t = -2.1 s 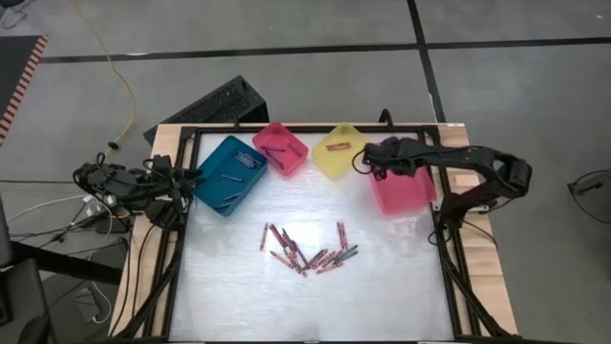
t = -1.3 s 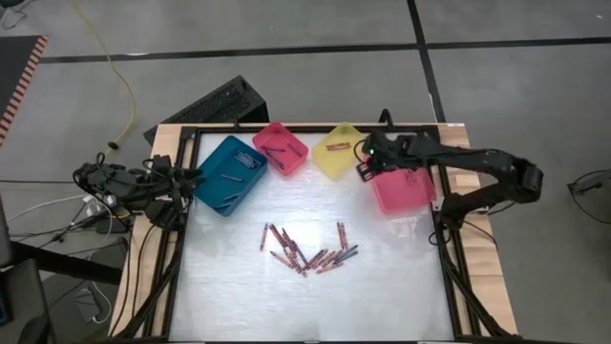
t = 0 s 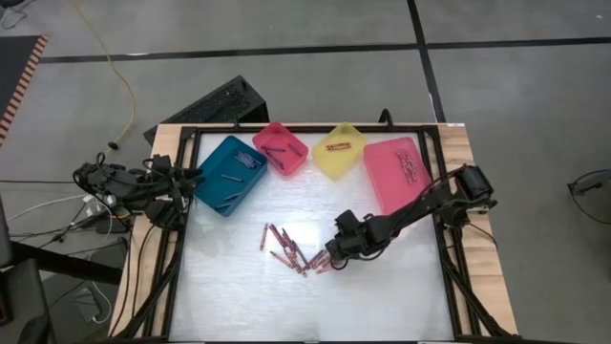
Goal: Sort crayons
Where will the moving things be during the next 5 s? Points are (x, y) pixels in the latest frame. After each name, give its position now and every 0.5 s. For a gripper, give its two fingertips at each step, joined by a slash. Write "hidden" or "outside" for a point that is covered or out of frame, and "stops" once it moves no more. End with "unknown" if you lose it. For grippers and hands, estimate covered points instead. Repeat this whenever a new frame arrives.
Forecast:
robot's right gripper: (337, 236)/(345, 231) (341, 234)/(347, 230) (331, 231)/(336, 226) (333, 237)/(338, 232) (336, 239)/(341, 235) (342, 236)/(342, 235) (356, 196)/(356, 196) (401, 160)/(401, 160) (406, 171)/(406, 171) (409, 167)/(413, 166) (383, 167)/(390, 164)

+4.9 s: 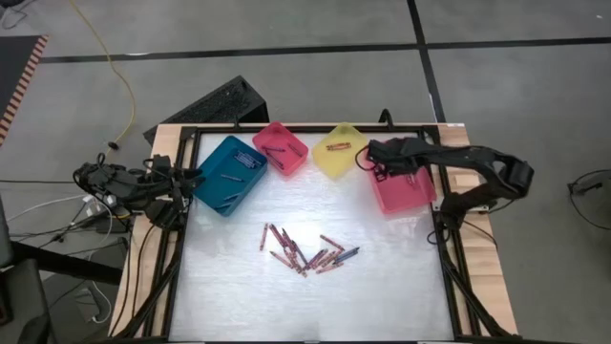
orange crayon: (332, 243) (332, 243) hidden hidden hidden hidden hidden hidden (340, 156) hidden hidden
robot's left gripper: (204, 172)/(206, 178) (204, 172)/(206, 178) (204, 172)/(206, 178) (204, 172)/(206, 178) (204, 172)/(206, 178) (204, 172)/(206, 178) (203, 167)/(205, 173) (199, 158)/(202, 163) (196, 155)/(200, 159) (196, 154)/(199, 158) (199, 159)/(202, 164)
robot's right gripper: (397, 167)/(405, 164) (334, 210)/(337, 203) (322, 244)/(325, 236) (328, 241)/(331, 234) (333, 232)/(333, 232) (311, 195)/(311, 195) (324, 151)/(324, 151) (338, 135)/(338, 135) (336, 151)/(336, 151) (331, 151)/(332, 144) (329, 207)/(330, 199)

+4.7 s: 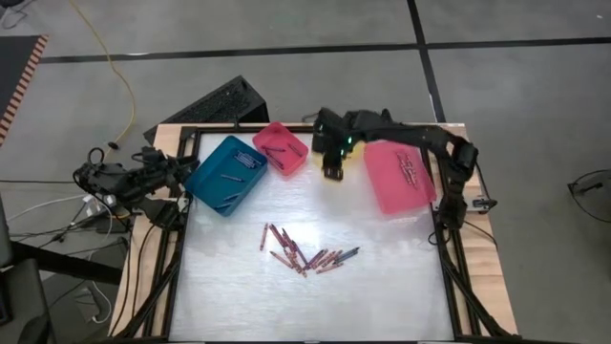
blue crayon: (346, 258) (346, 258) hidden hidden hidden hidden hidden hidden hidden hidden (355, 272)
orange crayon: (329, 269) (329, 269) (329, 269) (329, 269) (329, 269) (329, 275) (327, 283) stops
robot's right gripper: (323, 170)/(324, 163) (338, 229)/(338, 221) (348, 254)/(348, 245) (344, 253)/(343, 244) (342, 254)/(342, 245) (349, 255)/(349, 246) (345, 280)/(345, 270) (356, 293)/(356, 284) (359, 288)/(360, 287) (356, 280)/(356, 280) (314, 237)/(314, 237)

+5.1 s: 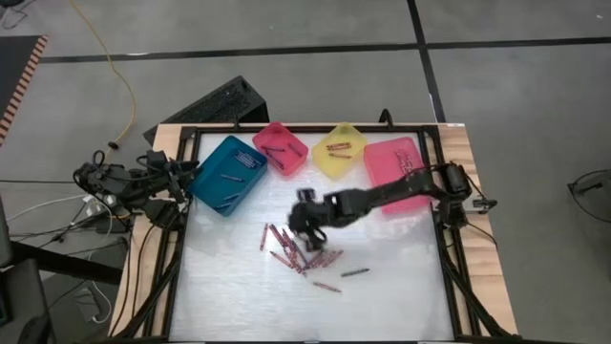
blue crayon: hidden hidden hidden (221, 159) (229, 157) (233, 161) stops
robot's right gripper: (296, 226)/(296, 226) (244, 171)/(244, 171) (217, 164)/(217, 164) (219, 157)/(220, 157) (226, 155)/(227, 152) (227, 155)/(228, 150) (297, 172)/(297, 166) (329, 235)/(329, 229) (339, 280)/(339, 274) (346, 281)/(346, 274) (352, 278)/(352, 272)

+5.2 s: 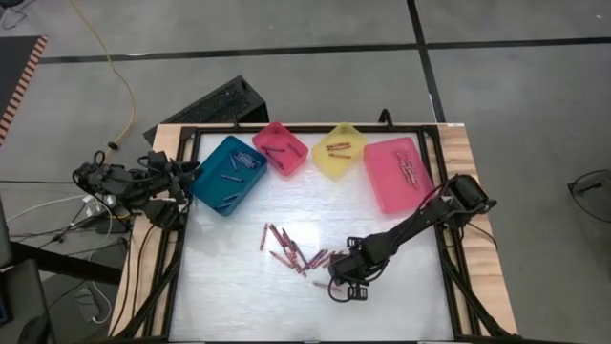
blue crayon: hidden hidden (286, 211) (266, 189) (245, 172) (237, 169) stops
robot's right gripper: (354, 276)/(354, 271) (352, 273)/(352, 273) (322, 234)/(322, 234) (261, 189)/(261, 189) (241, 164)/(241, 164) (234, 166)/(235, 165) (241, 161)/(242, 155) (307, 191)/(308, 185) (301, 243)/(301, 236) (301, 252)/(301, 245) (300, 251)/(300, 245)

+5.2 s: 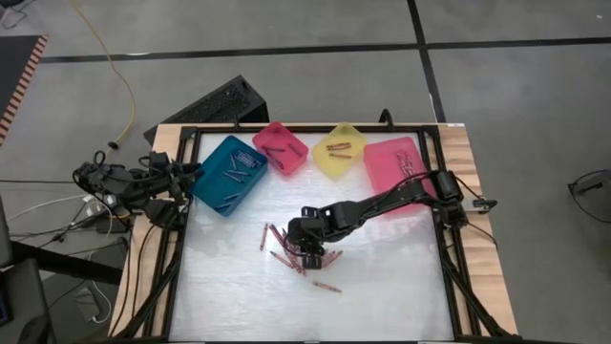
robot's right gripper: (299, 249)/(299, 243) (298, 243)/(299, 237) (298, 244)/(300, 237) (297, 252)/(300, 246) (298, 252)/(300, 246) (298, 255)/(301, 249) (307, 251)/(310, 246) (306, 240)/(307, 239) (289, 208)/(289, 207) (284, 148)/(285, 148) (287, 151)/(289, 148)

